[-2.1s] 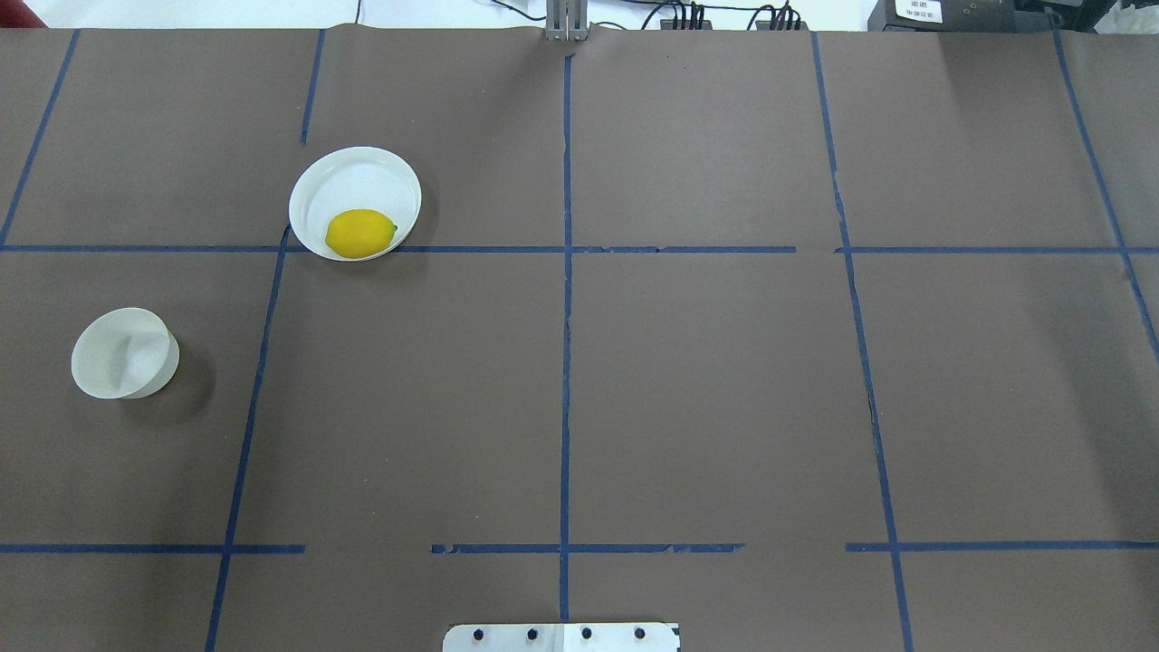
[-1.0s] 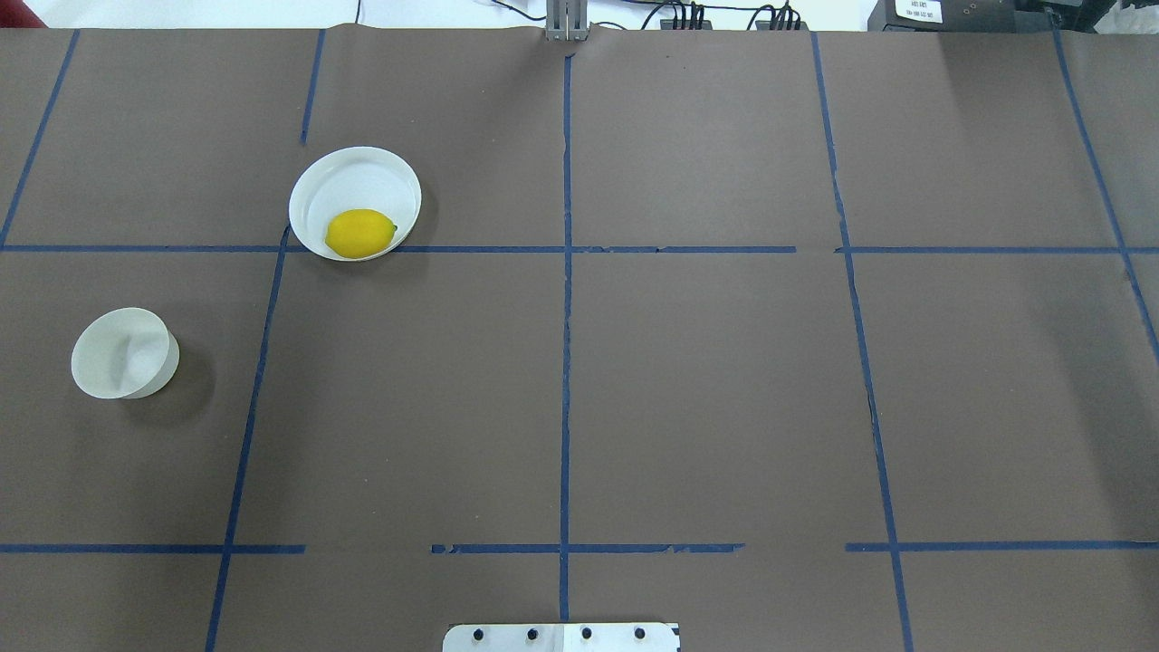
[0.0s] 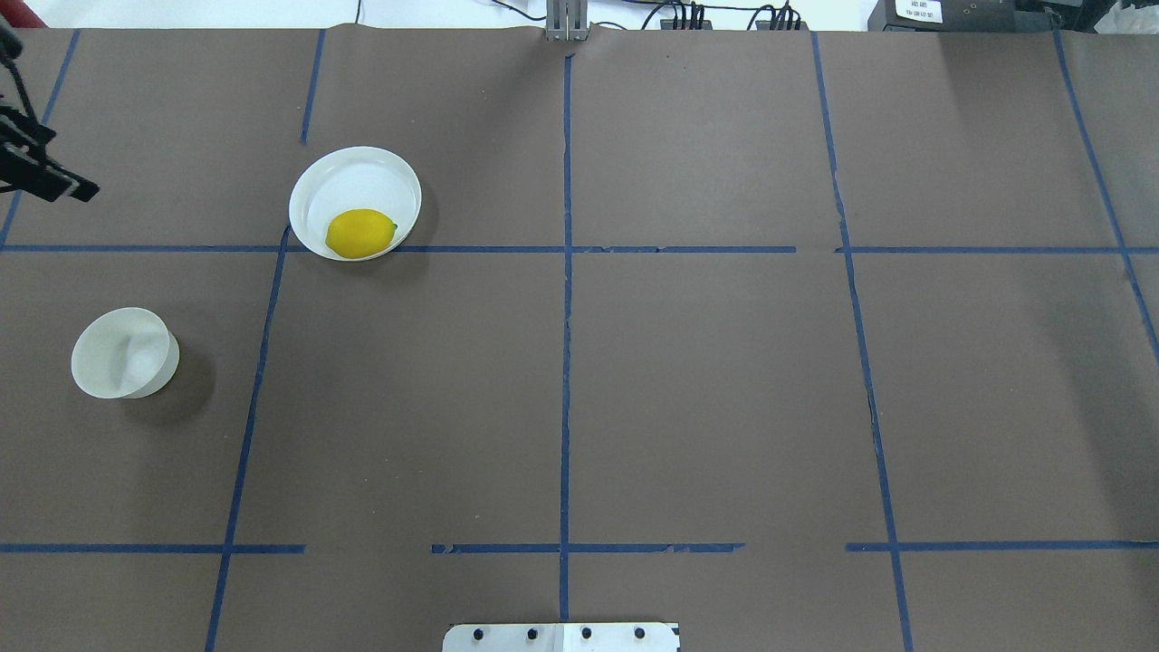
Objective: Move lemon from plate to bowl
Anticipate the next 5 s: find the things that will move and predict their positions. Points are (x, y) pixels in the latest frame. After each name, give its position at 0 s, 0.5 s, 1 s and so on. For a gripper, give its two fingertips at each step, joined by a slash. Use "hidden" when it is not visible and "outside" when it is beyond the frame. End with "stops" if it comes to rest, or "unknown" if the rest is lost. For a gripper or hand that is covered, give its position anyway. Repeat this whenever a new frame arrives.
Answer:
yellow lemon: (360, 232) (360, 232) (360, 232) (360, 231) (359, 229) (359, 228) (329, 198) (297, 165) (236, 180) (160, 245) (89, 311)
robot's left gripper: (76, 143)/(113, 194) (222, 165)/(250, 217) (298, 190)/(323, 240) (330, 197)/(354, 244) (340, 206)/(364, 251) (342, 212)/(364, 253) (329, 199)/(348, 231) (265, 151)/(299, 175) (210, 185)/(260, 190) (120, 263)/(176, 257) (64, 314)/(119, 308)

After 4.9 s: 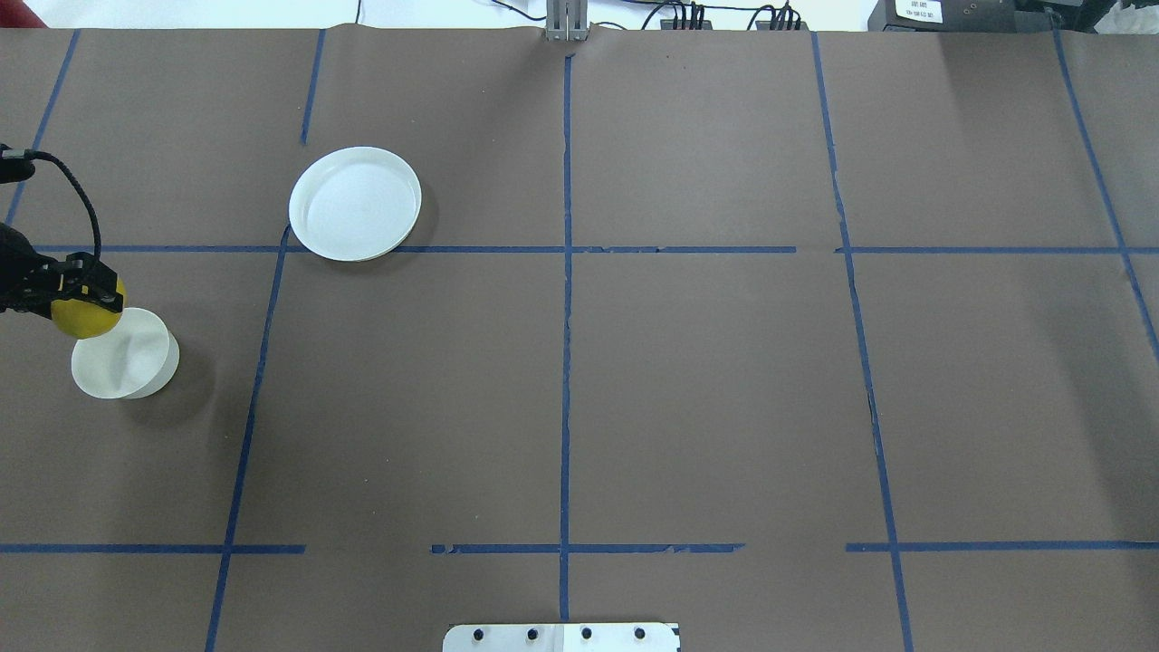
yellow lemon: (87, 308) (106, 338) (119, 349) (130, 356) stops
robot's left gripper: (67, 311)/(121, 304) (82, 342)/(133, 335) (92, 354)/(142, 348) (69, 348)/(139, 349) outside/(6, 303) outside outside outside outside stops

